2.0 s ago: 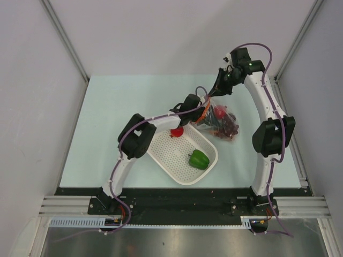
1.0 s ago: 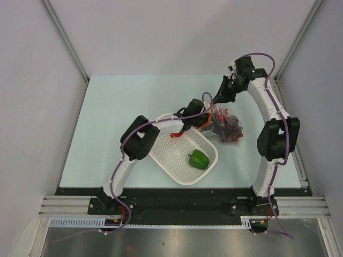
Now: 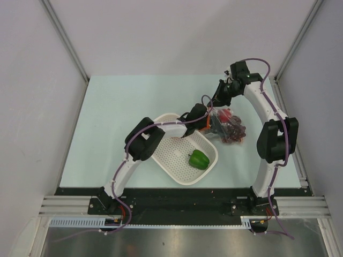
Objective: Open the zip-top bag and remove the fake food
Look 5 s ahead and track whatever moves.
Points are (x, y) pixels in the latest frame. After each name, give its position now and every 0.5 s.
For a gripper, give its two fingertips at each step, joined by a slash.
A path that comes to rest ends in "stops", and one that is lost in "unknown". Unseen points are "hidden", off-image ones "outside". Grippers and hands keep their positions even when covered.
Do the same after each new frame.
bunch of dark red grapes: (234, 130) (235, 131) (232, 128) (224, 123) (205, 117) (191, 124) (175, 145) (169, 153) stops
larger red pomegranate: (225, 116) (225, 116) (227, 118) (229, 120) (231, 120) (233, 119) (234, 119) (233, 120) (229, 122) (235, 128) (235, 127)
green bell pepper: (199, 160) (199, 160) (199, 160) (199, 160) (199, 160) (199, 160) (197, 164) stops
robot's left gripper: (225, 137)/(229, 135) (227, 137)/(227, 137) (221, 127)/(221, 127) (212, 114)/(212, 114) (203, 105)/(203, 105) (188, 106)/(188, 106) (181, 125)/(188, 124) (210, 125)/(211, 124) (219, 123)/(222, 121) (220, 125)/(224, 121) (219, 128)/(223, 124)
robot's right gripper: (208, 106)/(208, 106) (211, 108)/(211, 108) (220, 110)/(220, 110) (221, 115)/(221, 115) (224, 114)/(224, 114) (224, 114)/(224, 114) (223, 114)/(223, 114) (217, 114)/(217, 114) (214, 108)/(214, 108) (208, 108)/(208, 108) (234, 106)/(239, 111)

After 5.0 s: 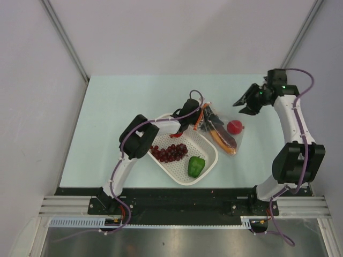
larger red pomegranate: (235, 127) (235, 127) (234, 127) (230, 126) (226, 125) (227, 127) (228, 130) (225, 131) (223, 129) (212, 124) (194, 109)
robot's left gripper: (219, 128)/(223, 124) (218, 129)/(224, 125) (218, 130)/(225, 124) (219, 130)/(226, 123) (220, 130)/(227, 123) (222, 130)/(227, 124) (222, 131)/(228, 127) (217, 130)/(225, 127) (218, 129)/(225, 126) (207, 125)/(215, 123) (187, 108)/(197, 108)
robot's right gripper: (234, 106)/(239, 111) (249, 119)/(252, 123) (237, 121)/(242, 126) (232, 118)/(235, 123) (227, 116)/(229, 120) (230, 118)/(232, 121) (232, 124)/(237, 130) (237, 125)/(247, 134) (234, 124)/(236, 126) (244, 125)/(244, 125) (245, 122)/(245, 122)

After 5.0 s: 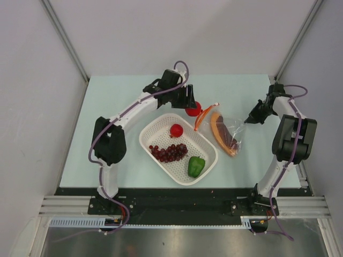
clear zip-top bag with orange seal: (222, 128) (223, 128) (223, 129) (223, 129) (223, 128) (217, 125) (216, 120) (218, 118) (221, 121) (221, 124) (224, 124)
larger red pomegranate: (193, 109) (181, 130) (181, 142) (181, 136) (185, 138) stops
smaller red pomegranate: (177, 131) (177, 131) (177, 131) hidden (169, 128) stops
brown and orange meat slab: (224, 134) (225, 133) (225, 133) (225, 133) (224, 133) (218, 129) (215, 125) (217, 123) (220, 127) (220, 129) (223, 130)
robot's left gripper: (187, 108)/(196, 108) (171, 134)/(181, 134) (173, 142)/(184, 142) (172, 132)/(184, 132) (190, 119)/(197, 117) (202, 115)/(207, 112) (198, 116)/(205, 115) (196, 114)/(206, 114) (206, 114)/(215, 112) (209, 117)/(218, 114) (216, 119)/(220, 118)
robot's right gripper: (246, 122)/(246, 122) (237, 107)/(250, 115) (199, 103)/(215, 105) (204, 113)/(217, 113) (211, 113)/(211, 113) (211, 107)/(211, 107) (212, 100)/(212, 100) (209, 101)/(209, 101) (211, 101)/(211, 101) (203, 99)/(203, 99) (202, 99)/(202, 99)

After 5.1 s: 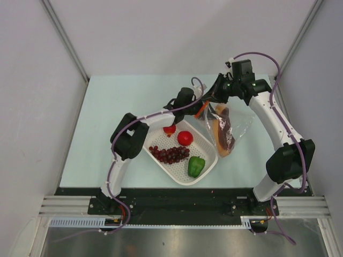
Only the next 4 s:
clear zip-top bag with orange seal: (224, 124) (224, 125) (220, 124) (221, 137) (226, 132) (236, 129) (238, 127) (234, 128) (234, 128)
brown and orange meat slab: (223, 131) (222, 130) (219, 126) (215, 109) (199, 85) (184, 118) (173, 146) stops
robot's left gripper: (217, 118)/(220, 118) (216, 114)/(216, 114) (212, 114)/(212, 114) (207, 98)/(207, 98) (188, 75)/(188, 75) (170, 112)/(170, 112) (160, 135)/(162, 134) (151, 137)/(164, 132) (175, 140)/(191, 141)
robot's right gripper: (203, 99)/(203, 99) (214, 100)/(214, 100) (223, 101)/(223, 101) (220, 112)/(220, 112) (229, 112)/(229, 112) (242, 109)/(242, 109) (240, 104)/(242, 105) (226, 103)/(244, 105) (223, 120)/(243, 124)

